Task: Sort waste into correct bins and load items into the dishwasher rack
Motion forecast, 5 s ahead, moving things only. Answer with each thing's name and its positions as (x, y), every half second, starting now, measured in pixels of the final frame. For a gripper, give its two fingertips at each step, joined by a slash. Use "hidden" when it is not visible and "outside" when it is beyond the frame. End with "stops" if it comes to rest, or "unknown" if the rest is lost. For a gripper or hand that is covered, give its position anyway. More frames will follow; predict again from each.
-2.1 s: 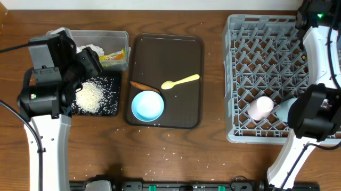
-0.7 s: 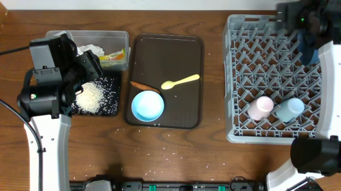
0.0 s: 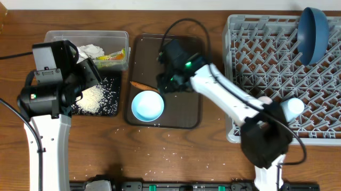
light blue bowl: (148, 106) (152, 102) (200, 74) (247, 46) (275, 30) (274, 33) (273, 33) (274, 33) (274, 36) (265, 39) (257, 43)
orange carrot: (145, 88) (146, 84) (147, 81) (148, 78) stops
robot's left gripper: (78, 78)/(95, 69) (76, 81)/(94, 72) (73, 83)/(97, 71) stops
robot's right gripper: (159, 89)/(170, 86) (165, 100)/(165, 100) (214, 52)/(214, 52) (292, 20)/(292, 20) (286, 26)/(286, 26) (283, 26)/(283, 26) (283, 24)/(283, 24) (285, 24)/(285, 24) (283, 25)/(284, 23) (259, 30)/(273, 15) (236, 23)/(255, 7)

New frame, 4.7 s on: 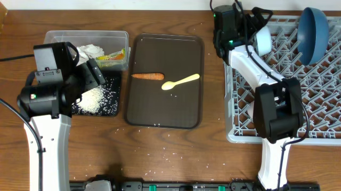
light blue bowl: (262, 41) (254, 45) stops
yellow spoon: (180, 82) (180, 82) (180, 82) (180, 82) hidden hidden hidden (178, 78) (178, 79) (178, 81) (184, 92)
robot's right gripper: (254, 28)/(270, 12) (212, 40)/(231, 23) (168, 67)/(184, 67) (168, 85)/(176, 89) (164, 79)/(171, 85) (168, 83)/(169, 84) (162, 78)/(179, 78) (169, 71)/(182, 59) (163, 79)/(175, 67) (167, 81)/(173, 77) (176, 94)/(180, 93)

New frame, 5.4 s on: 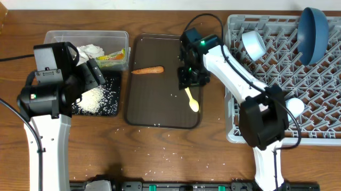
yellow spoon: (190, 95) (190, 95) hidden hidden (189, 95) (190, 94) (194, 93) (196, 76) hidden (238, 78) (236, 81)
robot's left gripper: (72, 83)/(97, 70) (72, 83)/(97, 70) (72, 83)/(97, 70) (72, 83)/(97, 70) (72, 83)/(97, 70) (72, 83)/(97, 70) (72, 83)/(97, 70) (72, 83)/(97, 70) (72, 83)/(97, 70) (72, 83)/(98, 70) (104, 64)/(124, 51)
robot's right gripper: (181, 89)/(191, 88) (186, 102)/(197, 97) (187, 110)/(197, 107) (187, 112)/(196, 110) (187, 106)/(197, 105) (190, 107)/(196, 107) (193, 107)/(193, 107) (216, 72)/(216, 72) (240, 84)/(240, 84) (232, 79)/(260, 78) (235, 78)/(263, 77)

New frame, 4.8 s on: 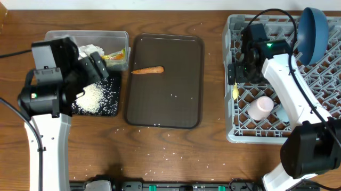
orange carrot: (149, 71) (148, 72) (148, 74) (148, 75) (109, 84) (85, 93) (85, 99) stops
robot's left gripper: (81, 72)/(105, 60) (139, 68)/(154, 54) (147, 76)/(155, 62) (151, 71)/(152, 70) (120, 64)/(122, 62) (82, 99)/(83, 96) (79, 99)/(87, 81) (56, 84)/(66, 58) stops
robot's right gripper: (233, 80)/(261, 79) (235, 78)/(263, 78) (235, 79)/(264, 78) (236, 80)/(264, 80) (236, 81)/(264, 81) (235, 81)/(264, 81) (235, 81)/(263, 80) (245, 56)/(278, 56) (262, 66)/(302, 64) (274, 78)/(315, 75) (251, 104)/(283, 100)

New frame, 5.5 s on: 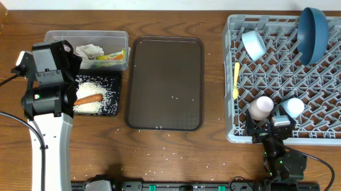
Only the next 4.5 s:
robot's left gripper: (54, 84)/(65, 57) (54, 84)/(65, 57) (55, 86)/(66, 60) (65, 125)/(77, 100) (62, 135)/(74, 110) (83, 103)/(110, 99) (93, 110)/(119, 110) stops

